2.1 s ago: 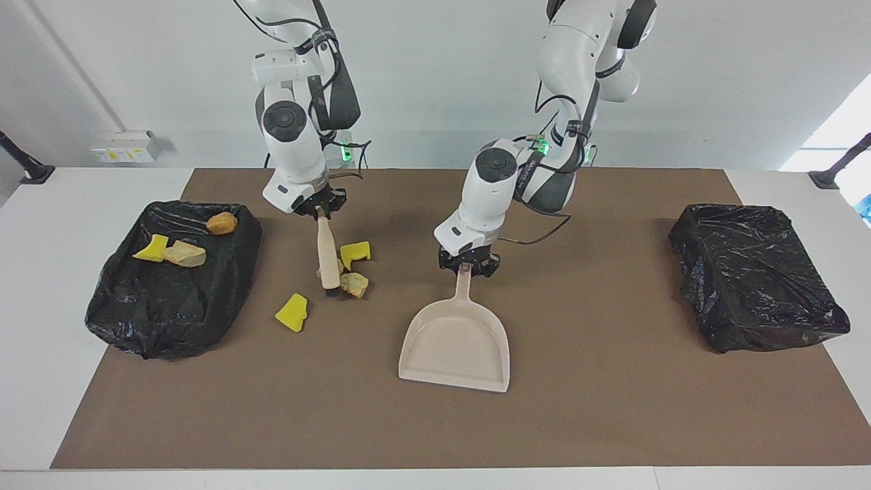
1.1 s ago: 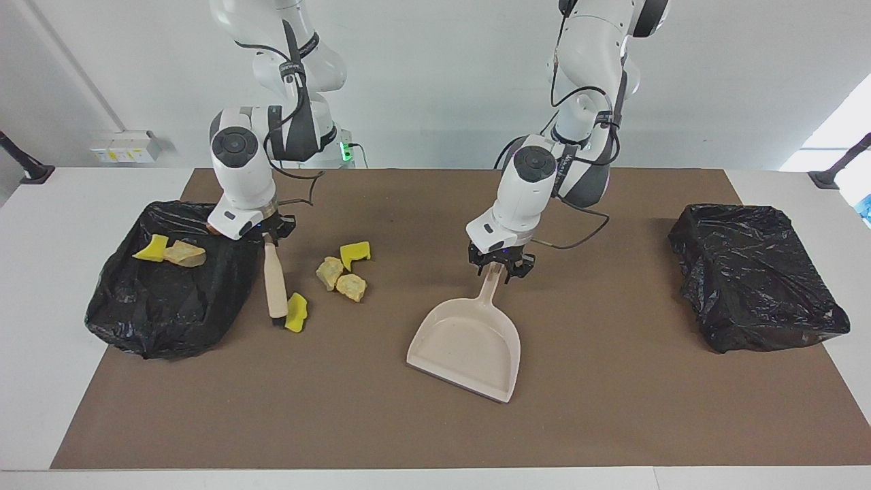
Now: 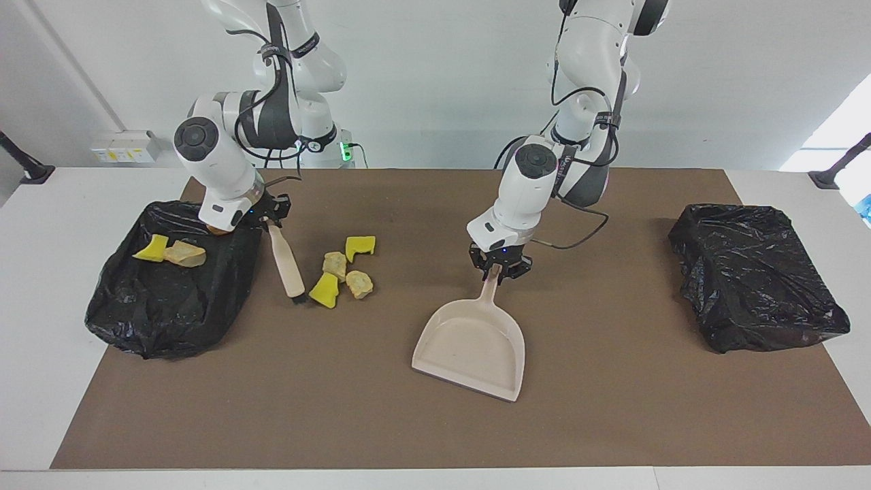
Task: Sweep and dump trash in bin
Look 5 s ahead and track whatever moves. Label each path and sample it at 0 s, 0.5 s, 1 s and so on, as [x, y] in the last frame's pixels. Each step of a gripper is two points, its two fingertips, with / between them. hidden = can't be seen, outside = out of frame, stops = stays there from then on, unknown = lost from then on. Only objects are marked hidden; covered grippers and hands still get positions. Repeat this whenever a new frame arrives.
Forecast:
beige hand brush: [286, 261] [288, 255] [292, 247] [315, 247] [334, 250] [359, 250] [397, 254] [446, 251] [453, 240] [382, 250] [339, 280]
beige dustpan: [471, 343] [478, 338] [501, 291] [501, 266] [492, 261] stops
yellow sponge chunk: [324, 290] [324, 290] [324, 290] [328, 291] [341, 294] [361, 300] [377, 308] [384, 312] stops
notched yellow sponge piece: [359, 246] [359, 246] [359, 246] [360, 246] [368, 243] [384, 238] [400, 237] stops
pale bread chunk: [335, 264] [335, 264] [335, 264] [338, 265] [350, 263] [375, 260] [414, 264] [454, 267] [459, 262] stops
bread piece with golden crust: [359, 284] [359, 284] [359, 284] [362, 284] [372, 281] [390, 279] [415, 284] [450, 287] [459, 286] stops
robot's left gripper: [485, 279]/[498, 283] [511, 280]/[522, 286] [559, 252]/[567, 263] [565, 234]/[569, 245] [551, 237]/[554, 248] stops
robot's right gripper: [269, 229]/[279, 225] [273, 222]/[283, 219] [287, 214]/[297, 213] [320, 214]/[329, 215] [337, 218]/[346, 219] [361, 216]/[370, 217] [395, 223]/[404, 224] [446, 215]/[456, 213] [450, 199]/[459, 197] [373, 211]/[383, 211] [326, 245]/[337, 244]

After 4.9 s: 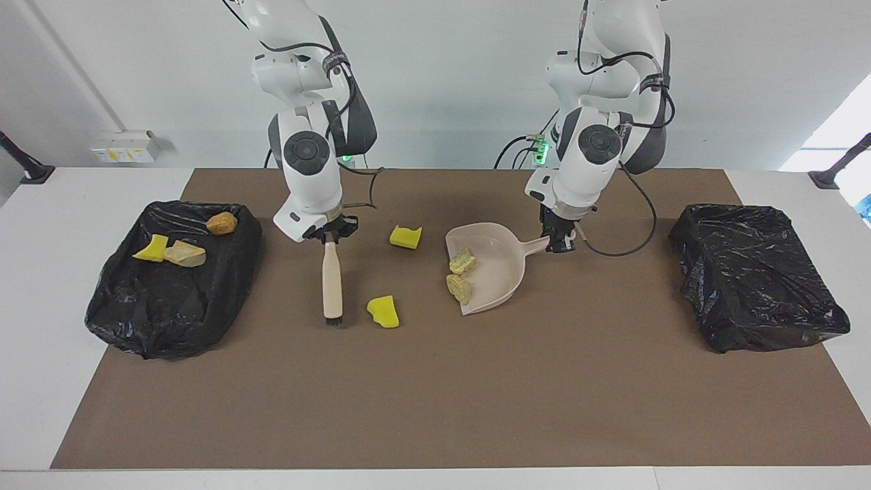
beige hand brush: [332, 280] [392, 278] [448, 255] [452, 239] [413, 229] [389, 215] [399, 213] [404, 250] [408, 269] [430, 264] [457, 258]
yellow sponge chunk: [384, 312] [422, 304] [477, 290] [489, 287] [489, 289] [489, 292] stops
notched yellow sponge piece: [406, 237] [406, 237] [406, 237] [406, 237] [406, 237] [406, 237] [409, 241] [425, 260] [437, 270] [453, 268] [466, 263]
pale bread chunk: [463, 261] [463, 261] [471, 256] [471, 257] [471, 259] [471, 262] [471, 264] [469, 266] [468, 267] [472, 268] [480, 268]
bread piece with golden crust: [459, 289] [459, 289] [492, 264] [501, 260] [500, 261] [499, 263] [499, 266] stops
robot's right gripper: [325, 242]/[336, 241] [373, 245]/[382, 243] [427, 226]/[435, 222] [434, 208]/[443, 203] [412, 194]/[422, 195] [404, 178]/[411, 183] [422, 183]/[429, 187] [419, 226]/[427, 229] [415, 234]/[424, 236] [428, 231]/[438, 230] [452, 225]/[462, 223]

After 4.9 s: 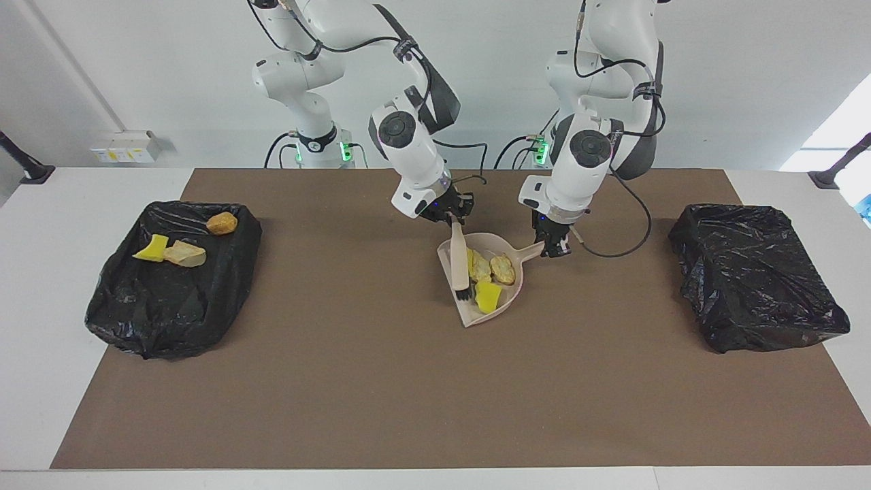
beige hand brush: [459, 259] [442, 253] [440, 247] [428, 239] [448, 219] [468, 210] stops
beige dustpan: [483, 275] [492, 285] [508, 301] [552, 313] [636, 304] [751, 273] [785, 241] [793, 237] [800, 239] [813, 239] [826, 238]
yellow sponge chunk: [487, 295] [497, 306] [522, 319] [575, 332] [662, 321] [777, 288] [808, 257] [811, 255] [795, 270] [792, 275] [792, 278]
notched yellow sponge piece: [467, 263] [465, 265] [476, 284] [515, 305] [595, 304] [710, 278] [739, 234] [743, 225] [728, 236] [731, 240] [737, 242]
pale bread chunk: [479, 267] [484, 274] [498, 290] [540, 305] [618, 299] [728, 269] [764, 230] [774, 227] [760, 236] [752, 250] [746, 264]
bread piece with golden crust: [502, 270] [509, 278] [526, 289] [569, 298] [644, 286] [749, 253] [794, 225] [812, 225] [795, 240] [785, 248] [777, 254]
robot's left gripper: [538, 246]/[544, 256] [538, 246]/[546, 256] [543, 250]/[552, 258] [579, 255]/[591, 261] [652, 236]/[666, 241] [752, 201]/[766, 206] [808, 177]/[822, 184] [853, 178]/[867, 186] outside outside outside
robot's right gripper: [452, 225]/[461, 223] [436, 219]/[445, 217] [440, 215]/[450, 213] [420, 206]/[430, 205] [443, 185]/[452, 184] [460, 182]/[468, 182] [465, 186]/[475, 186] [456, 180]/[485, 179] [424, 172]/[461, 168] [375, 178]/[417, 170] [298, 195]/[344, 184]

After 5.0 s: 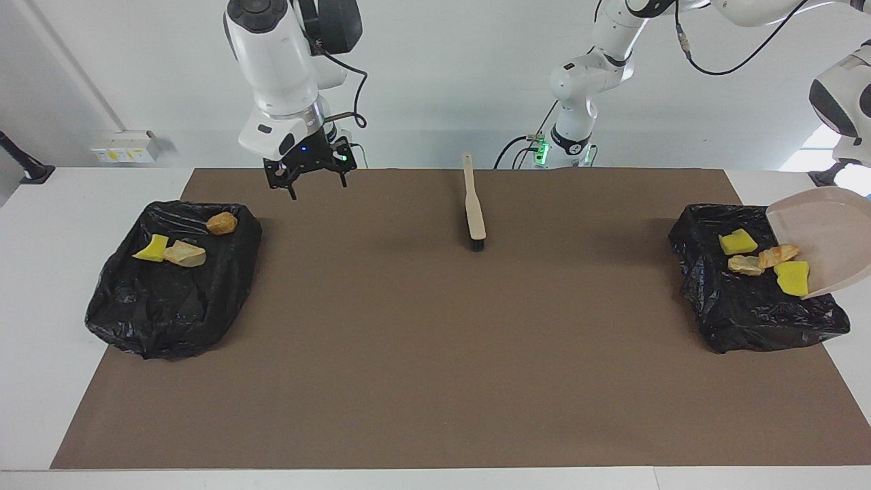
beige dustpan: [826, 238] [830, 227] [795, 225] [754, 240] [668, 276] [579, 312] [522, 342] [497, 346] [492, 348] stops
yellow sponge chunk: [792, 278] [791, 299] stops
robot's left gripper: outside outside outside [829, 177]/[844, 187] [710, 200]/[726, 206] [579, 240]/[594, 242] [514, 276]/[528, 278] [494, 279]/[508, 281] [488, 283]/[501, 285] [479, 285]/[499, 286] [501, 279]/[541, 278]
robot's right gripper: [296, 196]/[342, 185] [226, 197]/[276, 192] [187, 183]/[236, 184] [198, 174]/[247, 175] stops

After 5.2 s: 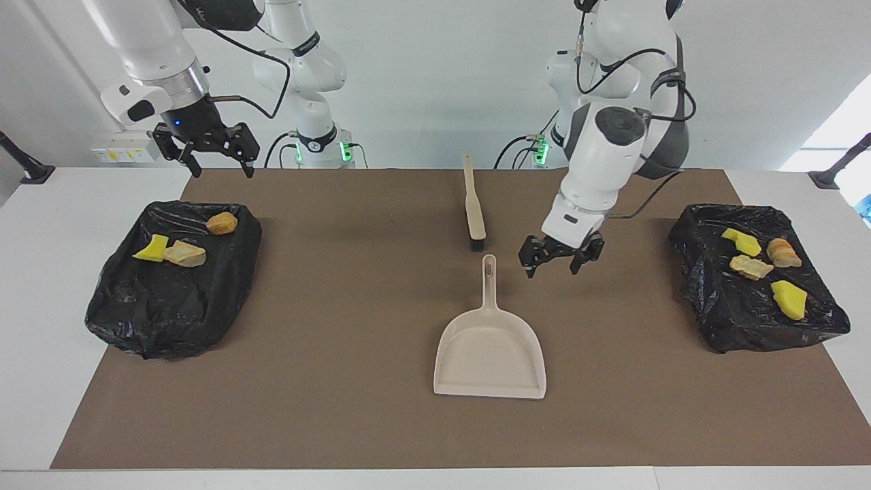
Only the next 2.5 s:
robot's left gripper: [531, 275]/[571, 272] [618, 238]/[661, 235] [657, 224]/[700, 221] [665, 189]/[710, 186] [663, 174]/[708, 172] [664, 171]/[709, 169]

